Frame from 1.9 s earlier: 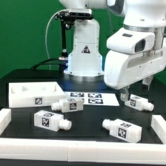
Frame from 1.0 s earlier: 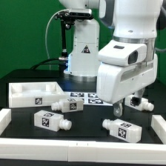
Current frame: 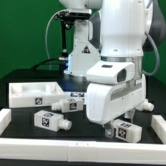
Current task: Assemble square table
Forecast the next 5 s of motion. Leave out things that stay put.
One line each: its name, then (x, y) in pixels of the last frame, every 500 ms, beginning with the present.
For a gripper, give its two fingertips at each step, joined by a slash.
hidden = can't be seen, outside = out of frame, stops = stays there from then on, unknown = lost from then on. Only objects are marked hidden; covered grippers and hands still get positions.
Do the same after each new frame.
white table leg: (123, 130) (121, 115) (118, 101) (118, 97) (117, 95) (119, 99) (115, 104) (114, 105) stops
gripper: (112, 136)/(126, 127) (117, 133)/(123, 129) (113, 101)/(121, 99) (113, 101)/(121, 100) (111, 95)/(119, 94) (114, 100)/(123, 99) (108, 105)/(117, 104) (99, 102)/(118, 100) (88, 89)/(108, 87) (75, 94)/(96, 91) (71, 98)/(91, 94)

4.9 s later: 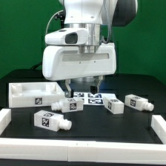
white table leg: (52, 121) (52, 121) (52, 121) (47, 120) (40, 119) (34, 118) stops
gripper: (71, 97)/(91, 94) (54, 108)/(75, 103) (39, 123)/(60, 117) (45, 122)/(55, 119) (27, 120)/(36, 117) (26, 119)/(35, 117) (21, 101)/(42, 97) (26, 101)/(48, 98) (22, 89)/(45, 88) (14, 86)/(38, 86) (14, 86)/(38, 87)

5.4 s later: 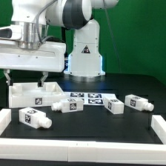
gripper: (12, 85)/(36, 87) (13, 89)/(36, 90) (10, 85)/(34, 86) (11, 86)/(36, 87) (8, 86)/(33, 86) (5, 90)/(30, 89) (14, 90)/(38, 86) (15, 92)/(36, 86) (17, 93)/(33, 86) (19, 95)/(32, 88) (26, 104)/(37, 95)

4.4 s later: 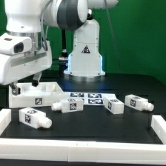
white table leg: (68, 105) (68, 105) (68, 105) (68, 105) (79, 114) stops
white square tabletop: (36, 95) (36, 95) (36, 95) (39, 94) (51, 93) (61, 87) (84, 101) (93, 105) (124, 120) (124, 122) (125, 124)
gripper: (17, 94)/(32, 87) (26, 103)/(37, 94) (26, 106)/(37, 96) (30, 102)/(34, 100) (31, 101)/(32, 100) (39, 91)/(40, 91) (56, 100)/(58, 100) (59, 98)/(62, 98) (83, 109)/(86, 110) (84, 111)/(87, 111) (88, 115)/(91, 115)

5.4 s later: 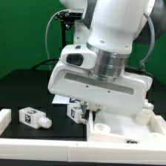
white table leg: (79, 114) (78, 114) (76, 114) (75, 114) (74, 114) (67, 111) stops
white square tabletop: (126, 126) (126, 125) (123, 124) (119, 124) (115, 123) (98, 122) (116, 126) (122, 127) (124, 128) stops
gripper: (87, 119)/(90, 119) (87, 118)/(90, 119) (86, 117)/(89, 117) (85, 116)/(88, 117) (78, 118)/(81, 119) (60, 118)/(63, 118) (78, 120)/(80, 120) (86, 125)/(89, 126) (78, 123)/(97, 127) (83, 100)/(112, 105) (88, 99)/(117, 104)

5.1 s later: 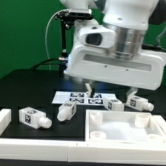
gripper: (95, 97)/(123, 101) (105, 94)/(131, 98) (111, 91)/(136, 94) (108, 93)/(132, 95) (109, 94)/(132, 95) (108, 98)/(131, 101) (108, 99)/(131, 100) (109, 97)/(133, 97) (107, 103)/(130, 104) (106, 103)/(129, 105) (103, 103)/(126, 105)

